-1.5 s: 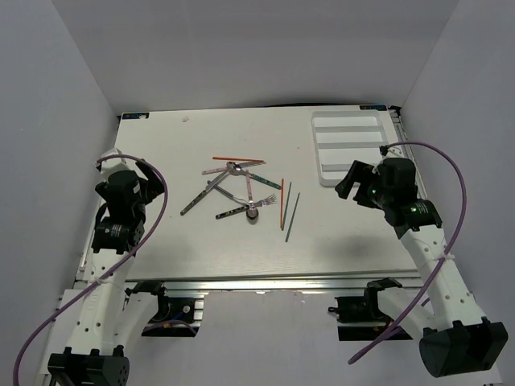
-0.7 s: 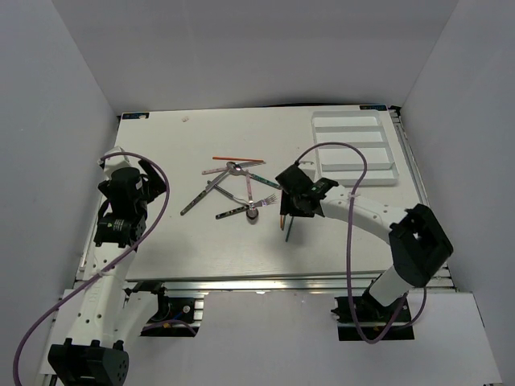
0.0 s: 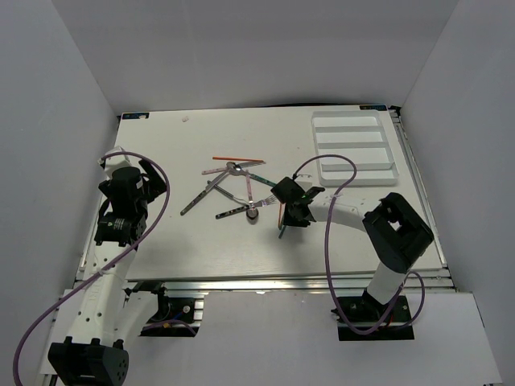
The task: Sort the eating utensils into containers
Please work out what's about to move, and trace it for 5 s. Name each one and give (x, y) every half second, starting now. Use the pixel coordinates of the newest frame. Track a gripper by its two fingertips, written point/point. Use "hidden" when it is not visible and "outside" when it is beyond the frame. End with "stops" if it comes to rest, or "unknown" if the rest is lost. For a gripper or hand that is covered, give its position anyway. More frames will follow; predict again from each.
green chopstick: (290, 216) (289, 216) (289, 216) (290, 216) (294, 218) (317, 192) (353, 156) (356, 165) (354, 171) (352, 176) (352, 176)
robot's right gripper: (290, 222)/(297, 223) (291, 217)/(300, 219) (287, 215)/(296, 217) (288, 217)/(291, 217) (292, 216)/(292, 216) (314, 192)/(314, 192) (355, 153)/(355, 153) (357, 166)/(357, 166) (354, 160)/(360, 175) (298, 143)/(319, 155) (284, 190)/(295, 194)

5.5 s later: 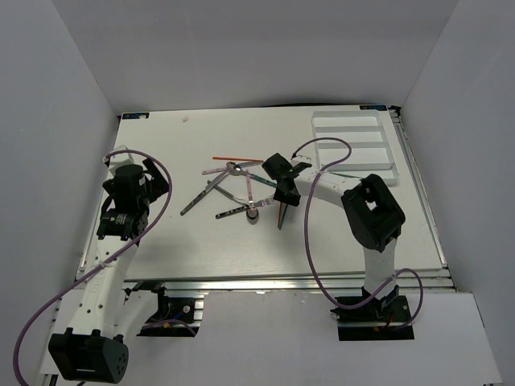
green chopstick: (286, 206) (285, 207) (288, 208) (293, 210) (294, 211) (302, 207) (334, 171) (358, 161) (354, 168) (353, 175) hidden
robot's right gripper: (283, 201)/(291, 203) (285, 203)/(289, 205) (289, 208)/(300, 211) (293, 211)/(303, 214) (294, 213)/(299, 215) (298, 215)/(298, 215) (339, 170)/(339, 170) (359, 161)/(359, 161) (355, 163)/(357, 168) (327, 148)/(342, 163) (293, 186)/(309, 192)

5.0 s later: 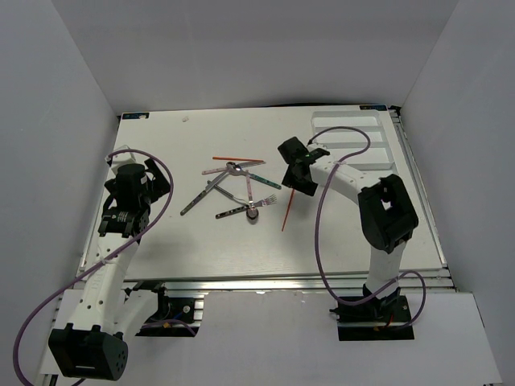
orange chopstick: (289, 207) (289, 207) (289, 207) (316, 177) (357, 169) (352, 170) (348, 171) (348, 171) hidden (348, 171) (348, 171)
robot's left gripper: (136, 193)/(162, 179) (136, 193)/(162, 179) (135, 193)/(161, 179) (135, 193)/(161, 179) (136, 193)/(162, 180) (136, 194)/(162, 180) (137, 194)/(163, 180) (167, 152)/(191, 143) (194, 157)/(214, 145) (212, 160)/(222, 149) (215, 160)/(219, 155)
robot's right gripper: (291, 187)/(306, 193) (291, 200)/(294, 200) (292, 200)/(292, 200) (321, 171)/(321, 171) (366, 169)/(366, 169) (362, 168)/(363, 168) (358, 159)/(363, 170) (317, 169)/(337, 179) (317, 189)/(339, 197) (321, 196)/(342, 204) (319, 201)/(340, 209)

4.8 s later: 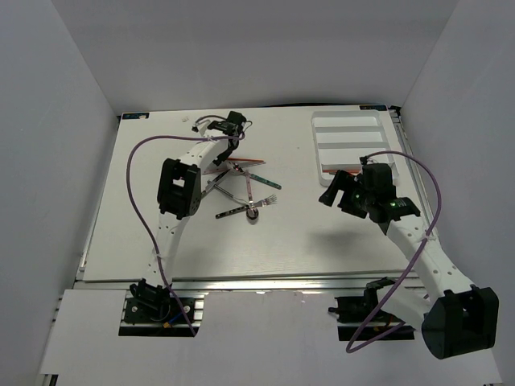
orange chopstick: (238, 159) (238, 159) (239, 161) (257, 154) (275, 154) (281, 158) (281, 158) (281, 158) (280, 159) (288, 167) (356, 155)
robot's left gripper: (213, 162)/(220, 155) (215, 160)/(219, 156) (224, 153)/(225, 152) (245, 143)/(246, 142) (262, 139)/(263, 138) (272, 139)/(273, 138) (195, 157)/(221, 145) (149, 201)/(178, 192) stops
robot's right gripper: (320, 199)/(342, 207) (319, 201)/(340, 208) (318, 202)/(338, 209) (318, 202)/(339, 209) (317, 199)/(337, 204) (310, 194)/(330, 196) (279, 151)/(296, 144) (266, 161)/(279, 151) (276, 157)/(277, 156) (284, 163)/(284, 163) (365, 144)/(365, 144)

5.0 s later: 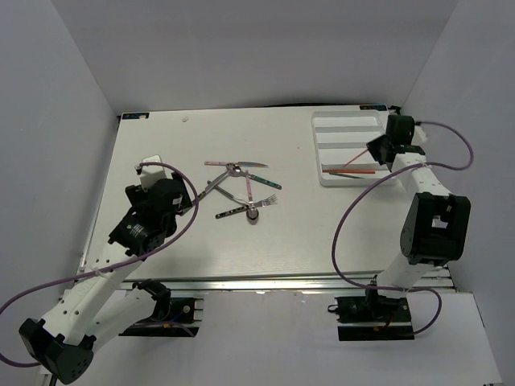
orange chopstick: (362, 154) (367, 158) (358, 166) (350, 171) stops
green-handled spoon: (255, 177) (255, 177) (255, 177) (255, 177) (255, 177) (255, 177) (258, 172) (298, 132) (341, 131) (356, 148) (352, 157)
robot's right gripper: (369, 148)/(369, 148) (375, 157)/(375, 157) (370, 162)/(370, 164) (367, 155)/(370, 166) (267, 141)/(288, 138) (250, 184)/(260, 173) (259, 181)/(259, 181) (274, 148)/(275, 148) (358, 144)/(359, 145) (350, 151)/(350, 153) (347, 135)/(354, 155)

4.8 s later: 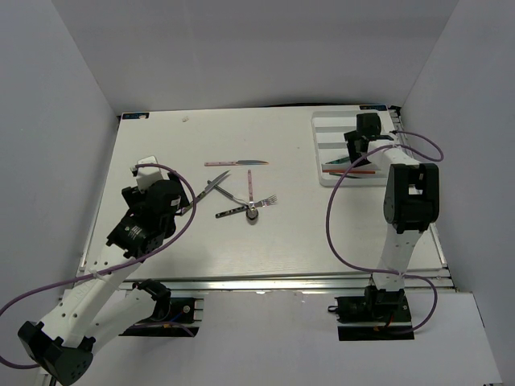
pink-handled spoon: (251, 197) (251, 197) (251, 197) (251, 197) (253, 195) (257, 169) (300, 144) (345, 143) (352, 149) (349, 153) (349, 156)
green-handled fork: (231, 195) (231, 195) (231, 195) (231, 195) (232, 196) (219, 205) (207, 209) stops
black-handled fork: (246, 207) (246, 207) (246, 207) (246, 207) (247, 207) (247, 219) (246, 238) (246, 245) stops
robot's right gripper: (348, 142)/(353, 160) (297, 120)/(319, 130) (253, 175)/(276, 172) (245, 182)/(257, 180) (248, 179)/(249, 179) (252, 139)/(253, 139) (286, 119)/(287, 119) (376, 120)/(376, 121) (373, 139)/(373, 140) (367, 128)/(377, 149) (244, 168)/(262, 154)

